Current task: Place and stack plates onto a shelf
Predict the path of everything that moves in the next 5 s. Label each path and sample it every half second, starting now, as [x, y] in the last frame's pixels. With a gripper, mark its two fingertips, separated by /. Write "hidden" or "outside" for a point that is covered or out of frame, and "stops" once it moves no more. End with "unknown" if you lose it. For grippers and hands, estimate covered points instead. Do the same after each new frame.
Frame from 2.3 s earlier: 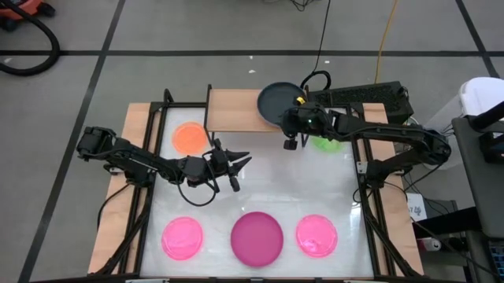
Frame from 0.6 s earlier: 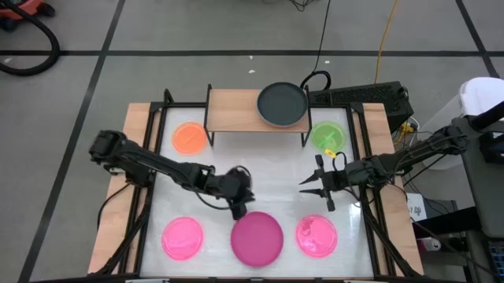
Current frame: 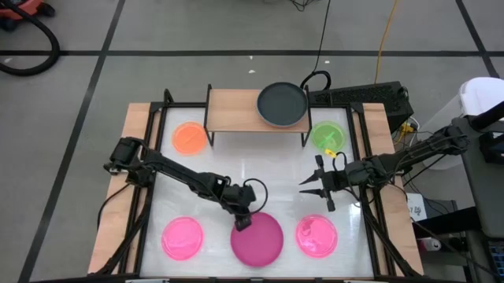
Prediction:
large magenta plate: [257, 239] [257, 238] [262, 222] [276, 177] [283, 141] [286, 107] [284, 105] stops
robot's left gripper: [249, 214]/[251, 218] [247, 214]/[248, 218] [248, 215]/[248, 216] [263, 169]/[264, 170] [265, 96]/[266, 97] [268, 85]/[269, 85] [264, 86]/[266, 88] [260, 71]/[265, 75] [230, 96]/[234, 102] [227, 127]/[230, 133] [225, 129]/[228, 135]
robot's right gripper: [300, 190]/[298, 184] [300, 190]/[298, 184] [300, 190]/[298, 184] [299, 190]/[298, 184] [299, 190]/[298, 184] [299, 189]/[298, 184] [299, 190]/[298, 184] [299, 190]/[298, 184] [302, 191]/[301, 186] [303, 191]/[302, 186] [311, 164]/[313, 160]

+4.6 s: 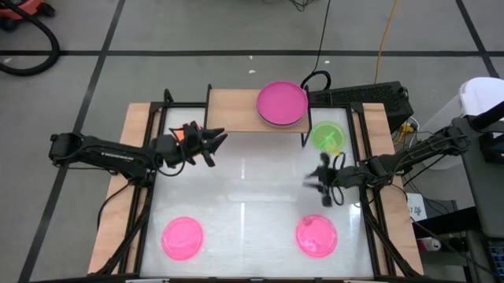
translucent pink plate: [317, 236] [317, 236] [317, 236] [317, 236] [316, 236] [311, 226] [284, 179] [257, 131] [236, 103] [235, 104] [235, 107]
robot's right gripper: [302, 181]/[302, 175] [314, 168]/[316, 164] [313, 203]/[313, 200] [311, 217]/[310, 213] [309, 218]/[309, 215] [308, 216]/[308, 216] [280, 174]/[280, 174] [270, 111]/[270, 111] [248, 85]/[248, 85] [246, 87]/[246, 87] [245, 89]/[247, 86]

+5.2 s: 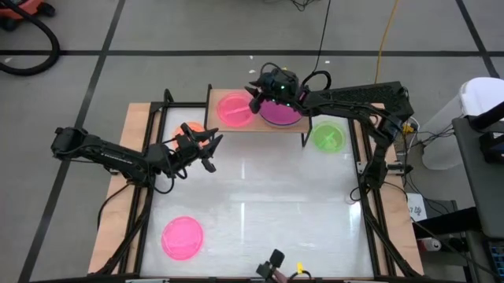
translucent orange plate: [190, 138] [190, 138] [190, 138] [190, 138] [190, 138] [190, 138] [186, 137] [187, 124] [221, 105] [237, 99] [237, 105]
robot's left gripper: [218, 129]/[223, 136] [221, 132]/[225, 139] [219, 148]/[223, 154] [196, 152]/[201, 156] [196, 151]/[200, 156] [193, 150]/[197, 155] [196, 155]/[196, 155] [191, 134]/[192, 134] [229, 117]/[229, 117] [240, 124]/[240, 124] [237, 118]/[238, 121]
robot's right gripper: [245, 87]/[248, 83] [266, 136]/[267, 131] [301, 173]/[301, 167] [302, 178]/[302, 172] stops

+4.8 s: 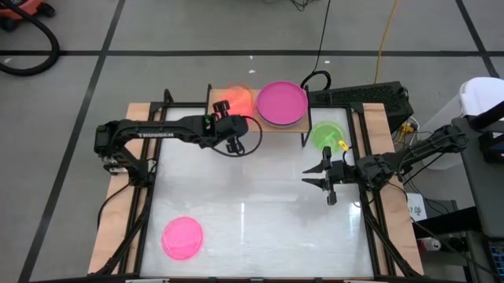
translucent green plate: [328, 137] [328, 137] [328, 137] [328, 137] [328, 137] [328, 137] [327, 137] [327, 137] [322, 124] [318, 111] [308, 100]
robot's left gripper: [238, 121]/[238, 121] [236, 117]/[237, 121] [234, 109]/[237, 112] [240, 122]/[243, 126] [237, 132]/[240, 135] [239, 134]/[242, 138] stops
robot's right gripper: [303, 179]/[302, 173] [303, 179]/[302, 173] [302, 179]/[302, 173] [303, 179]/[302, 174] [309, 167]/[310, 162] [317, 156]/[320, 152] [317, 153]/[321, 148] [317, 150]/[321, 146] [316, 147]/[316, 147] [318, 124]/[318, 124] [305, 104]/[305, 104]

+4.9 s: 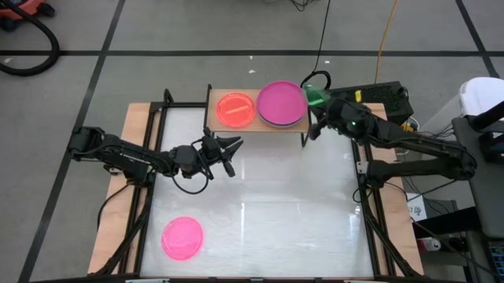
translucent green plate: [313, 100] [273, 101] [243, 105] [235, 109] stops
robot's left gripper: [241, 137]/[243, 141] [238, 140]/[240, 144] [217, 135]/[221, 138] [218, 135]/[221, 138] [218, 139]/[221, 143] [221, 143]/[224, 147] [232, 158]/[235, 162] [227, 173]/[229, 177] [219, 202]/[219, 206] [211, 211]/[211, 215] [192, 214]/[192, 218]
robot's right gripper: [309, 105]/[309, 105] [267, 106]/[267, 106] [236, 118]/[236, 118] [232, 126]/[232, 126] [239, 127]/[240, 121] [277, 173]/[277, 166] [300, 186]/[300, 179] stops

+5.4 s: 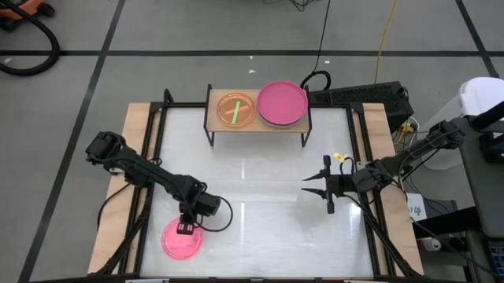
translucent pink plate: [182, 238] [186, 231] [186, 231] [186, 231] [191, 229] [214, 218] [238, 151] [237, 118] [237, 103] [237, 108] [237, 109]
robot's left gripper: [191, 218]/[190, 222] [192, 218]/[191, 222] [202, 215]/[201, 219] [193, 207]/[192, 210] [193, 212]/[192, 216] [208, 205]/[208, 205] [223, 123]/[223, 123] [217, 90]/[217, 90] [219, 97]/[220, 98] [215, 92]/[218, 94] [195, 94]/[197, 96]
robot's right gripper: [302, 187]/[302, 180] [302, 187]/[302, 180] [302, 187]/[302, 180] [302, 187]/[302, 180] [302, 187]/[302, 180] [302, 187]/[302, 180] [302, 187]/[302, 180] [302, 187]/[302, 180] [302, 187]/[302, 180] [302, 187]/[302, 180] [314, 180]/[313, 172]

